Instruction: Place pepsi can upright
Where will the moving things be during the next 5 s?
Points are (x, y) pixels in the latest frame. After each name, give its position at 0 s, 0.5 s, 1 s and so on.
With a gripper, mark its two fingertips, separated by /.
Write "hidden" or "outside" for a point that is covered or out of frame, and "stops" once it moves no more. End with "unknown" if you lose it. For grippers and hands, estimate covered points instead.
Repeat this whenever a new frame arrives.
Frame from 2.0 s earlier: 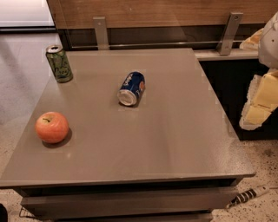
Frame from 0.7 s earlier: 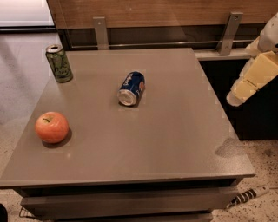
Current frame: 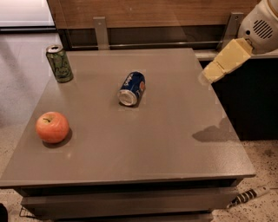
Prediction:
robot gripper with yellow fingers: (202, 81)/(240, 43) (184, 68)/(240, 46) (172, 58)/(240, 52) (166, 54)/(234, 53) (161, 50)/(228, 54) (152, 47)/(220, 56) (139, 47)/(208, 58) (127, 53)/(193, 64) (122, 60)/(182, 73) (117, 65)/(177, 78) (109, 69)/(168, 80)

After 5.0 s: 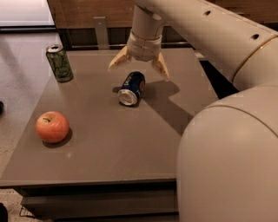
blue Pepsi can: (132, 88) (132, 88) (132, 88) (132, 88) (132, 88) (132, 88) (132, 88) (132, 87) (135, 82) (138, 72) (140, 56)
robot gripper with yellow fingers: (109, 69)/(168, 80) (107, 73)/(166, 84) (105, 76)/(164, 88) (104, 78)/(161, 92) (111, 84)/(153, 95) (119, 88)/(144, 96) (120, 88)/(143, 95) (120, 87)/(144, 94) (122, 83)/(146, 89) (124, 75)/(149, 80) (126, 60)/(153, 64)

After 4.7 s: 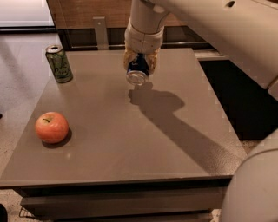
blue Pepsi can: (139, 65) (141, 52) (139, 44) (135, 40) (131, 42) (131, 44) (130, 45) (128, 45) (123, 45) (118, 47) (119, 53)
robot gripper with yellow fingers: (126, 68)/(151, 73) (127, 55)/(153, 59) (125, 49)/(150, 51) (122, 49)/(144, 46) (118, 53)/(139, 45) (118, 56)/(137, 44) (119, 56)/(136, 44) (118, 56)/(134, 43) (114, 56)/(127, 40) (110, 57)/(122, 40) (112, 63)/(125, 46)

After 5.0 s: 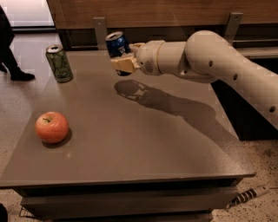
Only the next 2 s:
blue Pepsi can: (119, 53) (117, 62) (117, 68) (118, 72) (119, 76)
robot gripper with yellow fingers: (112, 63)/(125, 46) (110, 71)/(123, 56) (109, 76)/(123, 62) (110, 80)/(123, 66) (110, 85)/(124, 71)

